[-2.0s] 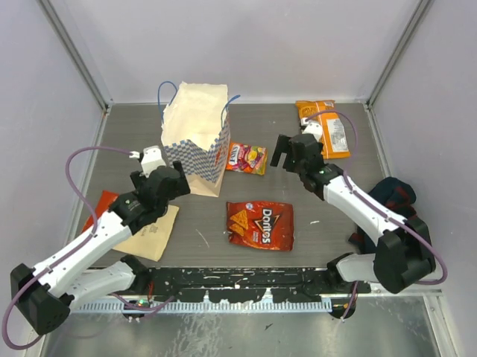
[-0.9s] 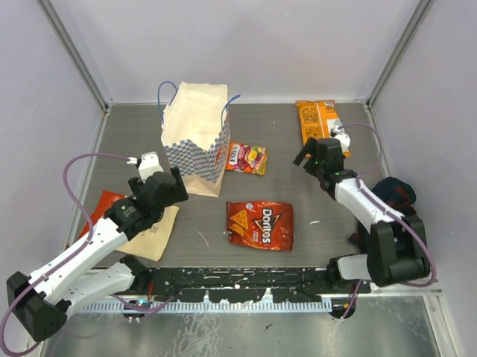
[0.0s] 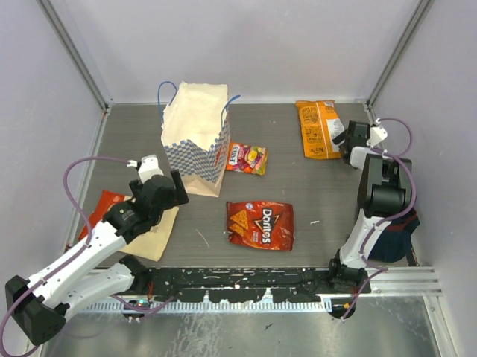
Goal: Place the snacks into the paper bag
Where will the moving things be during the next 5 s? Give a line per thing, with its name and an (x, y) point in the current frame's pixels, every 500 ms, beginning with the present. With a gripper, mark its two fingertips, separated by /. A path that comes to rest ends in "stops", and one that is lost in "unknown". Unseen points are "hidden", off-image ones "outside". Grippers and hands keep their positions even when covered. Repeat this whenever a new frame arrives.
orange chip bag: (322, 129) (322, 129) (312, 127) (308, 126) (296, 121) (285, 108) (260, 112) (222, 132) (187, 137) (172, 123) (160, 111)
robot's left gripper: (156, 195)/(183, 188) (156, 195)/(183, 189) (158, 195)/(185, 189) (159, 195)/(186, 189) (155, 194)/(182, 186) (148, 194)/(175, 185) (148, 196)/(175, 187) (147, 197)/(174, 187) stops
robot's right gripper: (340, 143)/(355, 159) (339, 127)/(351, 141) (319, 126)/(327, 135) (316, 135)/(316, 135) (306, 108)/(307, 108) (298, 87)/(298, 88) (271, 83)/(272, 83) (238, 95)/(239, 95) (190, 108)/(190, 107) (179, 90)/(179, 90) (167, 84)/(167, 84)

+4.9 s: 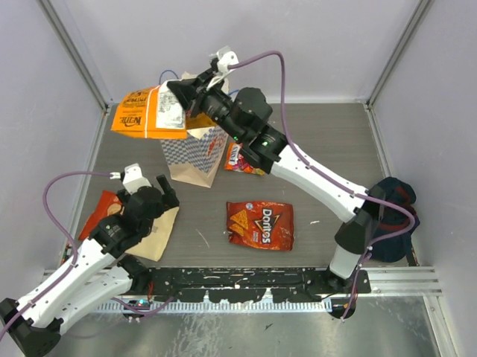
orange chip bag: (160, 112) (154, 109) (175, 93) (179, 105) (193, 131) hidden hidden hidden hidden hidden hidden
robot's right gripper: (169, 83)/(169, 83) (164, 84)/(164, 84) (188, 69)/(188, 69) (193, 77)/(195, 77) (181, 95)/(201, 90) (181, 96)/(201, 89) (242, 126)/(263, 123) (268, 146)/(283, 150) (251, 150)/(263, 155) (256, 150)/(269, 156) (252, 160)/(265, 166)

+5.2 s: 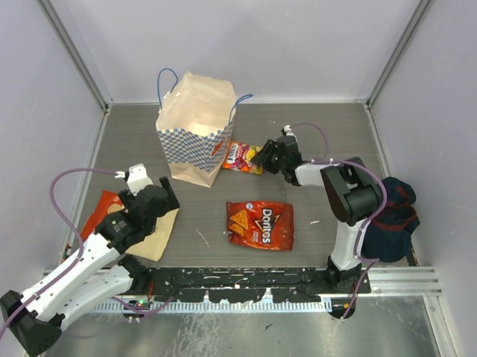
small colourful candy packet: (243, 158) (242, 157) (262, 126) (237, 100) (206, 101) (202, 124) (203, 133) stops
robot's right gripper: (251, 160)/(259, 164) (254, 160)/(254, 161) (268, 128)/(270, 128) (244, 104)/(246, 104) (208, 95)/(210, 95) (190, 110)/(199, 110) (197, 113)/(210, 111) (250, 152)/(262, 150) (274, 211)/(288, 213) (283, 228)/(299, 234) (274, 232)/(288, 241)

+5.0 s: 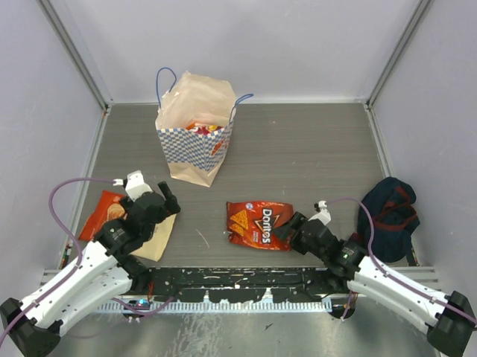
red Doritos bag: (260, 225) (253, 223) (259, 190) (245, 153) (214, 113) (192, 100) (194, 112) (196, 109) (194, 92) (190, 112) (188, 129)
robot's right gripper: (273, 232)/(286, 240) (269, 235)/(270, 235) (256, 192)/(257, 192) (240, 140)/(240, 140) (202, 87)/(203, 87) (187, 77)/(187, 76) (191, 91)/(192, 91) (199, 90)/(200, 90) (192, 68)/(192, 68) (183, 91)/(183, 91) (178, 115)/(189, 113)

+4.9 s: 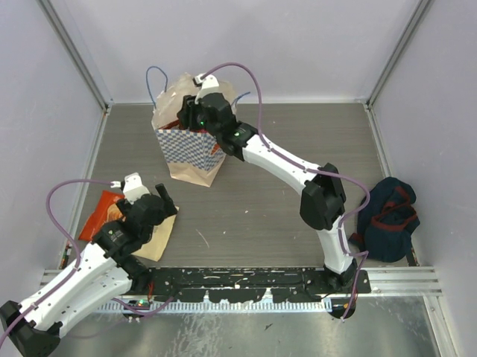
cream and red cassava chip bag: (129, 225) (129, 225) (129, 225) (129, 225) (129, 225) (129, 225) (130, 219) (134, 211) (139, 212) stops
robot's left gripper: (144, 209)/(170, 199) (144, 210)/(169, 199) (129, 229)/(150, 210) (115, 248)/(130, 223) (104, 260)/(115, 232) (102, 264)/(116, 238) (116, 253)/(124, 226) (150, 223)/(152, 199) (143, 222)/(153, 197) (133, 219)/(151, 197) (125, 221)/(147, 202)
robot's right gripper: (178, 115)/(189, 113) (178, 117)/(191, 112) (209, 146)/(223, 140) (228, 156)/(243, 150) (235, 163)/(251, 158) (239, 162)/(255, 157) (237, 163)/(254, 158) (236, 163)/(252, 159) (234, 165)/(250, 161) (232, 167)/(248, 162) (231, 168)/(246, 163)

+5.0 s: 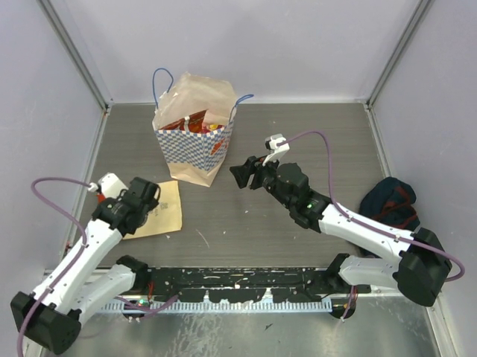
cream and red cassava chip bag: (139, 212) (139, 212) (139, 212) (139, 211) (139, 207) (139, 205) (140, 199) (141, 185) (143, 154) (162, 125) (192, 93)
robot's left gripper: (123, 223)/(145, 203) (120, 238)/(135, 213) (133, 255)/(142, 229) (137, 243)/(142, 217) (138, 232)/(139, 219) (139, 229)/(139, 229) (120, 205)/(120, 204) (116, 179)/(116, 179) (114, 143)/(114, 142) (124, 110)/(124, 109) (160, 73)/(160, 72)
robot's right gripper: (231, 168)/(246, 163) (231, 168)/(246, 163) (231, 167)/(247, 163) (231, 167)/(247, 162) (232, 167)/(247, 162) (232, 167)/(247, 162) (232, 167)/(248, 162) (237, 162)/(253, 159) (239, 161)/(257, 159) (239, 164)/(257, 162) (243, 164)/(261, 162)

